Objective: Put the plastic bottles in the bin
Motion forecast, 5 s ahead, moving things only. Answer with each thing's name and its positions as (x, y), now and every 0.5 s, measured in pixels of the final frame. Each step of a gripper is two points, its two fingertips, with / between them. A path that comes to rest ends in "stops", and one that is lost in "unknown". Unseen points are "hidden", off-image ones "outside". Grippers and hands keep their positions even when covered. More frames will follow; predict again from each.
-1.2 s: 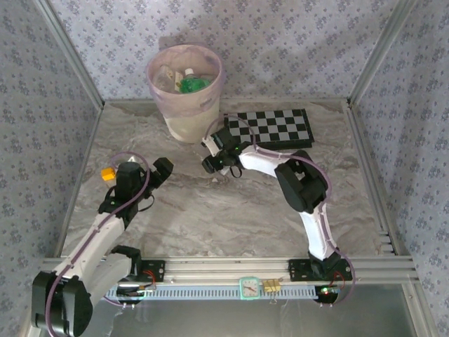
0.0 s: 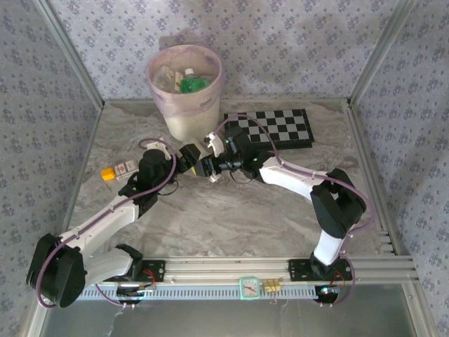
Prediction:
clear plastic bottle with green band and white cap: (201, 157) (198, 158) (161, 110) (166, 82) (170, 55) (182, 62) (187, 71) (187, 70) (186, 68) (185, 66) (184, 65)
robot's left gripper: (185, 157)/(197, 148) (185, 154)/(193, 148) (152, 108)/(163, 102) (139, 53)/(151, 47) (154, 49)/(164, 42) (163, 48)/(183, 36) (147, 62)/(168, 49) (169, 65)/(187, 55) (173, 57)/(190, 46) (165, 47)/(185, 36) (123, 92)/(151, 86)
robot's right gripper: (193, 168)/(200, 163) (188, 171)/(201, 163) (202, 162)/(219, 154) (216, 165)/(235, 158) (219, 163)/(238, 156) (223, 164)/(243, 157) (232, 158)/(254, 153) (235, 157)/(257, 152) (242, 156)/(265, 151) (261, 155)/(286, 152) (299, 165)/(324, 167)

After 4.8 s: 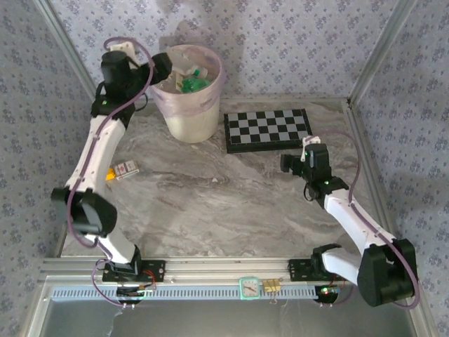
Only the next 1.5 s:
robot's left gripper: (142, 66)/(165, 58) (114, 144)/(141, 138) (111, 165)/(136, 158) (120, 164)/(145, 160)
robot's right gripper: (287, 156)/(312, 157) (301, 164)/(325, 166) (302, 161)/(327, 163) (303, 159)/(327, 162)

